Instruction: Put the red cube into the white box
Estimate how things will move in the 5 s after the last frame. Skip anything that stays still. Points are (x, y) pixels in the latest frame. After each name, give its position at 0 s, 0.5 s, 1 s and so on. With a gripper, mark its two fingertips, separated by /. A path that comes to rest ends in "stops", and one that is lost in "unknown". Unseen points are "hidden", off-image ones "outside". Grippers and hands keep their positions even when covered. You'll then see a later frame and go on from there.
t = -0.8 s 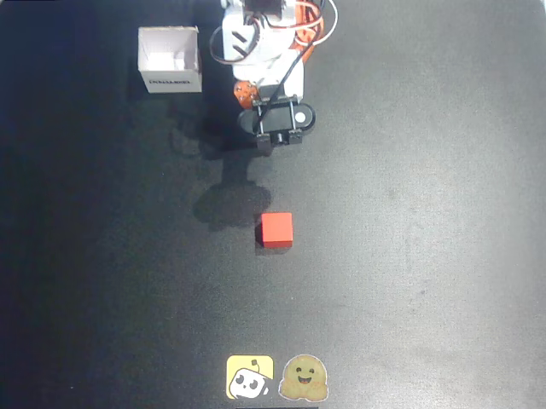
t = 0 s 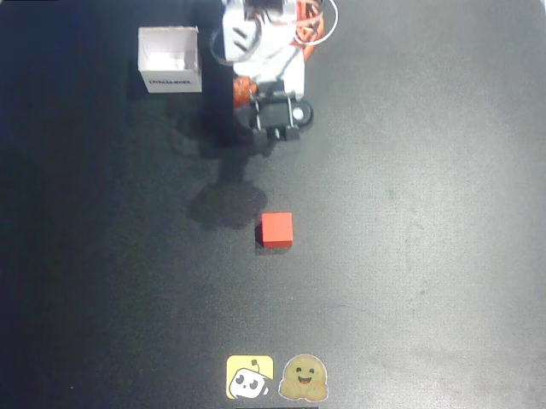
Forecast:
red cube: (276, 230) (276, 230) (276, 230) (276, 230) (277, 230) (268, 223) (190, 128) (155, 58) (155, 39) hidden hidden
gripper: (276, 130)/(258, 132) (281, 141)/(248, 146) (307, 188)/(272, 194) (306, 213)/(270, 219) (302, 228)/(273, 232) (299, 228)/(282, 230) (221, 146)/(204, 140) (165, 68)/(152, 57) (175, 62)/(163, 51) (175, 61)/(168, 55) (235, 157)/(235, 157)

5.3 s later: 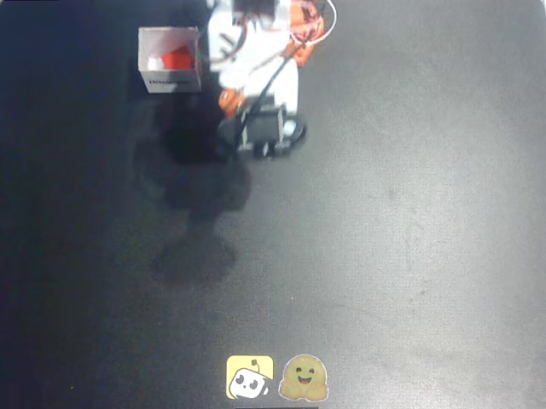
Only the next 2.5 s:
gripper: (266, 156)/(266, 156) (275, 143)/(275, 143) (276, 131)/(276, 131) stops

